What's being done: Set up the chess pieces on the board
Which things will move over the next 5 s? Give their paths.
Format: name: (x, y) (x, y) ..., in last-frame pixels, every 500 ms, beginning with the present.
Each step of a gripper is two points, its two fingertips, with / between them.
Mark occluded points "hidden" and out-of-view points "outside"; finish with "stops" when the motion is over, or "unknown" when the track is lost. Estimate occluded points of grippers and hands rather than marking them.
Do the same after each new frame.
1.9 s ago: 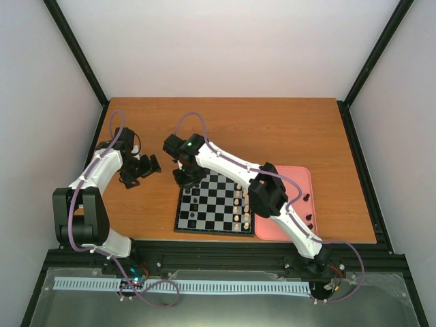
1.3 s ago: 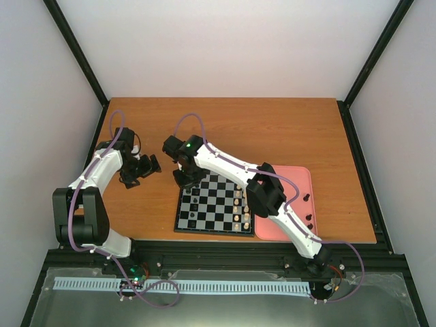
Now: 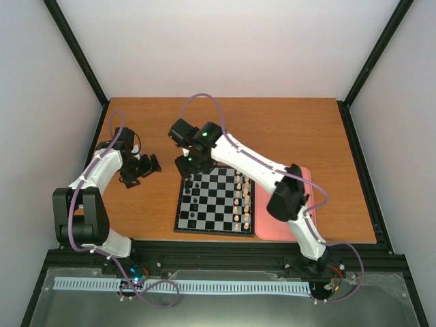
black chess piece: (307, 198) (307, 198) (307, 198) (307, 198) (307, 198) (304, 197) (284, 180) hidden hidden hidden (186, 198)
robot's right gripper: (183, 175)/(198, 169) (282, 169)/(298, 172) (297, 190)/(312, 195) (297, 191)/(311, 197) (299, 193)/(310, 197) (303, 195)/(306, 196) (286, 180)/(288, 180) (201, 187)/(203, 186) (185, 193)/(187, 192) (183, 198)/(185, 197) (184, 198)/(186, 197)

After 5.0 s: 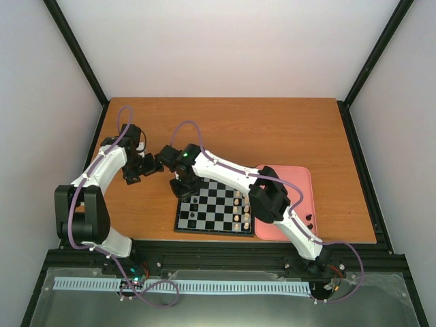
robot's right gripper: (184, 198)/(186, 197) (186, 197)/(187, 196) (186, 196)/(188, 196) (182, 198)/(189, 195) (179, 199)/(187, 196) (182, 188)/(194, 183) (282, 186)/(296, 189) (302, 209)/(314, 216) (302, 211)/(312, 217) (305, 213)/(309, 216) (303, 208)/(304, 209)

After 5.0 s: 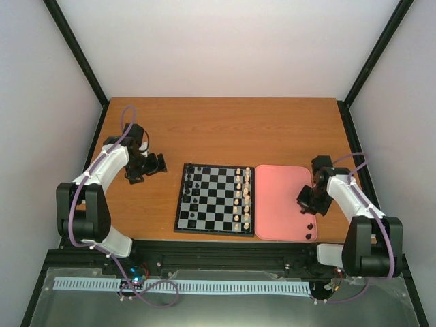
black chess piece: (304, 211) hidden hidden (184, 203) stops
robot's right gripper: (303, 210)/(305, 211) (241, 178)/(243, 178) (188, 198)/(190, 197) (184, 203)/(185, 203) (182, 204)/(184, 203) (184, 204)/(186, 204) (185, 205)/(186, 204) (183, 206)/(187, 204) (180, 203)/(188, 200) (249, 185)/(265, 186) (298, 204)/(310, 213)

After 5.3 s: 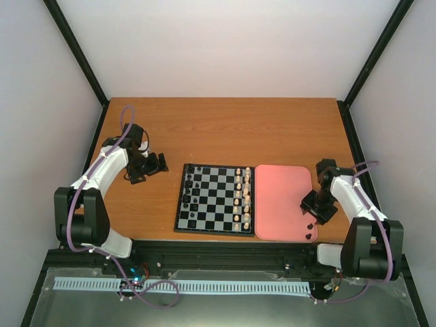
black chess piece: (310, 226) (309, 225) (308, 224) (298, 200) hidden hidden hidden (184, 215) stops
robot's right gripper: (305, 213)/(316, 222) (303, 222)/(312, 229) (308, 224)/(309, 225) (294, 199)/(295, 199) (205, 190)/(207, 189) (182, 214)/(183, 213) (181, 217)/(183, 217) (184, 216)/(185, 215) (184, 215)/(185, 215) (182, 217)/(188, 214) (189, 206)/(201, 200)

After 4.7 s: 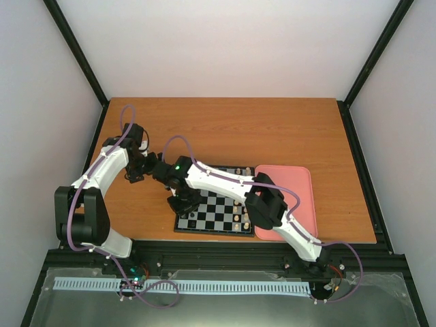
robot's right gripper: (182, 216)/(189, 212) (243, 200)/(257, 199) (295, 223)/(307, 230) (298, 223)/(309, 232) (299, 224)/(308, 234) (302, 229)/(311, 237) (305, 226)/(312, 232) (302, 227)/(308, 234) (298, 226)/(304, 232) (303, 221)/(310, 227) (299, 231)/(304, 237)

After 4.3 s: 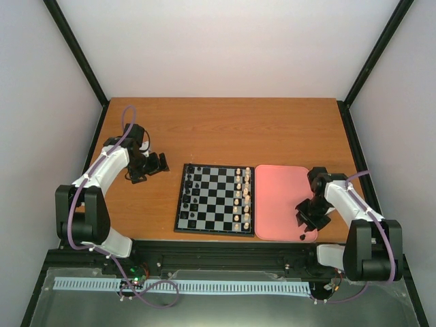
black chess piece: (302, 237) (301, 236) (299, 235) (297, 234) (277, 204) hidden hidden hidden hidden (183, 223) (183, 223)
robot's right gripper: (300, 226)/(305, 231) (303, 225)/(310, 231) (297, 232)/(303, 238) (296, 233)/(298, 235) (288, 204)/(290, 205) (207, 179)/(209, 179) (183, 215)/(184, 214) (178, 225)/(179, 224) (180, 224)/(181, 223) (183, 223)/(185, 222) (183, 223)/(186, 221)

